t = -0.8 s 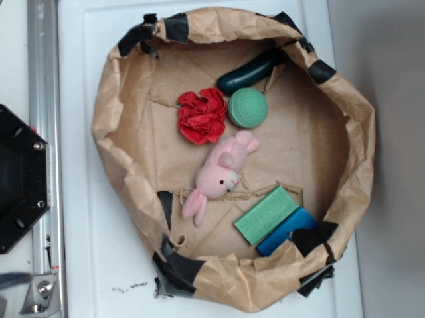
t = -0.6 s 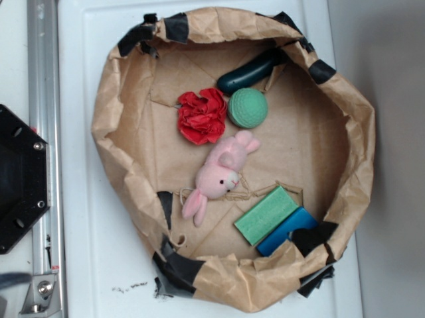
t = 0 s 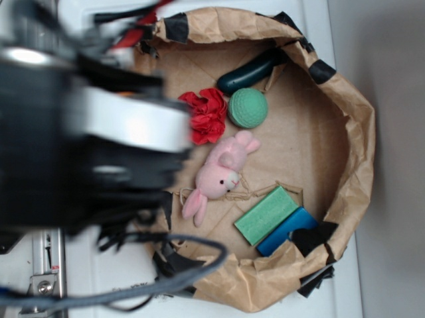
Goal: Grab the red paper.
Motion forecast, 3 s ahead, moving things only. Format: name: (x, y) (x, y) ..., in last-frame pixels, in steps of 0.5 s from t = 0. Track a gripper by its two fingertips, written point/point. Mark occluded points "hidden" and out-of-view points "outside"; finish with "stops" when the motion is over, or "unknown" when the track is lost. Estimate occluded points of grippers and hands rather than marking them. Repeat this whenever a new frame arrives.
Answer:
crumpled red paper: (202, 116) hidden hidden (207, 109) (209, 105) (230, 80) (245, 88)
pink plush bunny: (220, 172) (220, 172) (223, 172) (224, 169) (225, 165) stops
robot's right gripper: (120, 106)/(118, 194) (222, 113)/(202, 173) (216, 94)/(208, 153) (212, 85)/(205, 138) (207, 82)/(202, 124) (226, 64)/(225, 110) (234, 73)/(239, 123)

